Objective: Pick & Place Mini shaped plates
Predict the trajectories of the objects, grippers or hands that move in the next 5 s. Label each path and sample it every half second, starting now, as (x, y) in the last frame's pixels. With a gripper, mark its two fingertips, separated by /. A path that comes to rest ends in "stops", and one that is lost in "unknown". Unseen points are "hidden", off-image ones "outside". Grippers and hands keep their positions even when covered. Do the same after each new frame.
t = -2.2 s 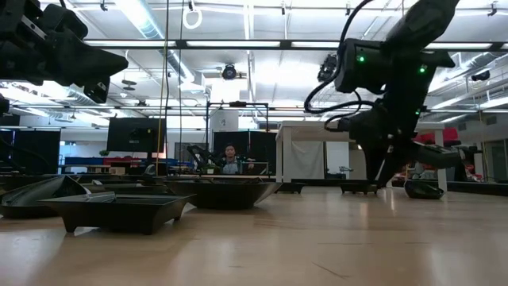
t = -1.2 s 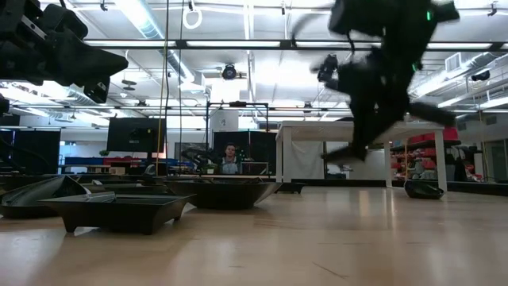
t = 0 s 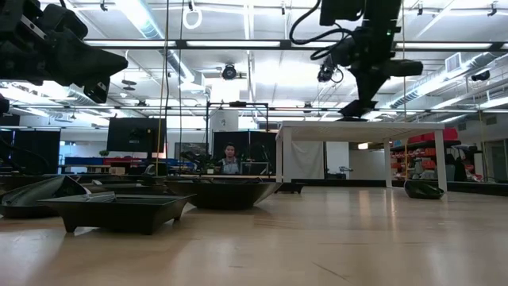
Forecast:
black square footed mini plate: (356, 110) (347, 107) (349, 111) (349, 116) (349, 121) stops
black leaf-shaped mini dish: (423, 190) (423, 190) (423, 190) (423, 190) (423, 190) (423, 190) (423, 190) (426, 190) (429, 191) (407, 143) (339, 62)
robot's right gripper: (364, 106)/(364, 106) (354, 105)/(353, 104) (355, 108)/(354, 107) (353, 108)/(352, 107) (353, 109)/(351, 108) (411, 123)/(410, 123) (429, 166)/(435, 167) (423, 185)/(428, 186) (423, 190)/(425, 190) (393, 142)/(393, 142) (320, 31)/(320, 31)

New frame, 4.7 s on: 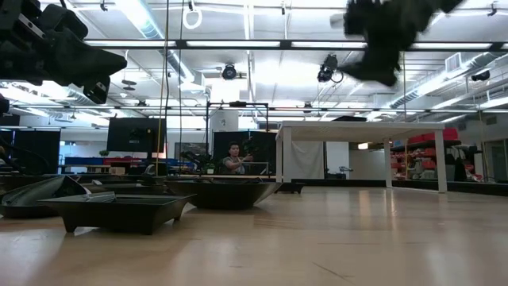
black leaf-shaped mini dish: (368, 73) (319, 54) (305, 110) (305, 114) (304, 118) (305, 119) (311, 123) stops
robot's right gripper: (353, 76)/(353, 76) (315, 51)/(315, 51) (303, 107)/(303, 107) (303, 110)/(303, 110) (303, 118)/(303, 118) (303, 118)/(303, 119) (311, 122)/(311, 122) (312, 121)/(312, 121) (313, 122)/(313, 122) (311, 121)/(314, 122) (299, 110)/(302, 112)

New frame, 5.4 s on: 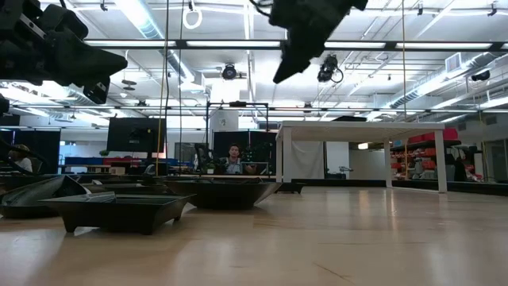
black square footed mini plate: (289, 188) (289, 188) (289, 188) (288, 188) (287, 188) (292, 145) (305, 96) (337, 76) (341, 95) (344, 114) (345, 117)
robot's right gripper: (277, 79)/(276, 82) (282, 157)/(279, 154) (287, 184)/(283, 182) (284, 184)/(282, 182) (283, 194)/(279, 191) (291, 173)/(290, 173) (312, 75)/(311, 75) (343, 77)/(343, 77) (348, 96)/(347, 95) (346, 111)/(346, 111) (346, 112)/(344, 110)

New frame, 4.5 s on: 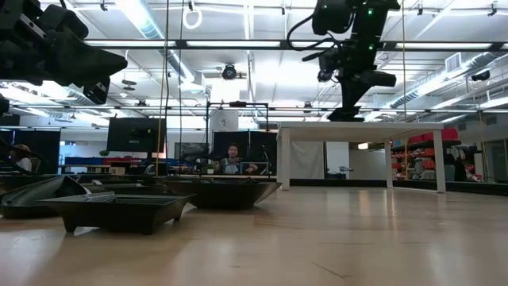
black rounded mini bowl: (33, 185) (33, 185) (33, 185) (33, 185) (33, 185) (33, 185) (33, 185) (33, 185) (50, 185) (54, 185) (54, 185)
robot's left gripper: (125, 63)/(123, 61) (125, 63)/(123, 61) (125, 63)/(123, 60) (130, 22)/(129, 19) (157, 32)/(157, 31) (83, 92)/(85, 88) outside outside/(13, 189) (23, 182)/(39, 180) (55, 162)/(72, 154) (65, 177)/(79, 173)
robot's right gripper: (346, 111)/(346, 111) (346, 112)/(344, 110) (338, 102)/(336, 100) (262, 40)/(260, 43) (284, 71)/(281, 73) stops

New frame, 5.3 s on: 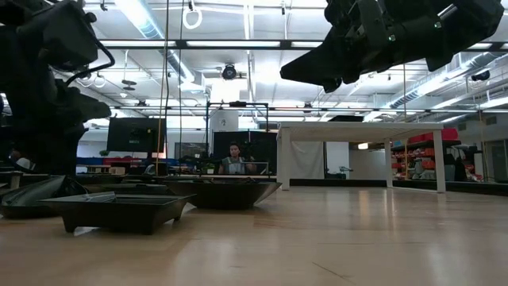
black rounded mini bowl: (54, 185) (120, 158) (185, 132) (251, 105) (262, 105) (280, 95) (330, 86) (360, 108) hidden hidden hidden
robot's left gripper: (65, 182)/(71, 181) (88, 138)/(88, 138) (202, 100)/(202, 99) (241, 93)/(241, 93) (248, 86)/(249, 86) (265, 55)/(270, 52) (253, 66)/(261, 62) (257, 80)/(264, 78) (257, 80)/(264, 78) (257, 81)/(265, 79) (194, 99)/(196, 100)
robot's right gripper: (282, 72)/(281, 75) (281, 70)/(281, 73) (259, 49)/(261, 57) (270, 78)/(273, 86) (273, 84)/(274, 88) (285, 92)/(285, 92) (345, 70)/(345, 70) (370, 106)/(370, 107) (368, 111)/(371, 112) (336, 78)/(342, 85) (301, 30)/(298, 41)

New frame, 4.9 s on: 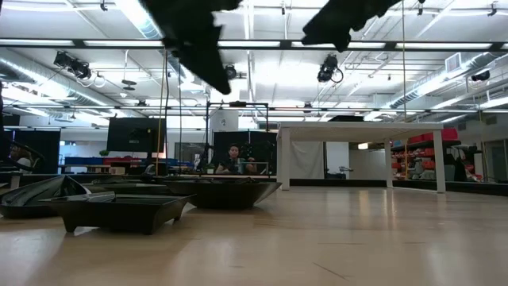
small black curved dish: (243, 186) (243, 186) (243, 186) (243, 186) (243, 186) (248, 188) (259, 189) (259, 189) (259, 189) (251, 157) (253, 98)
robot's left gripper: (221, 94)/(224, 94) (85, 135)/(83, 139) (68, 195)/(70, 196) (105, 182)/(106, 183) (108, 181)/(109, 181) (109, 181)/(110, 181) (110, 181)/(111, 181) stops
robot's right gripper: (303, 33)/(302, 43) (258, 91)/(258, 101) (240, 126)/(246, 134) (233, 167)/(241, 169) (228, 181)/(237, 182) (235, 191)/(243, 193) (273, 164)/(278, 166) (258, 179)/(268, 179) (259, 187)/(264, 187) (253, 167)/(254, 167) (284, 74)/(284, 74)

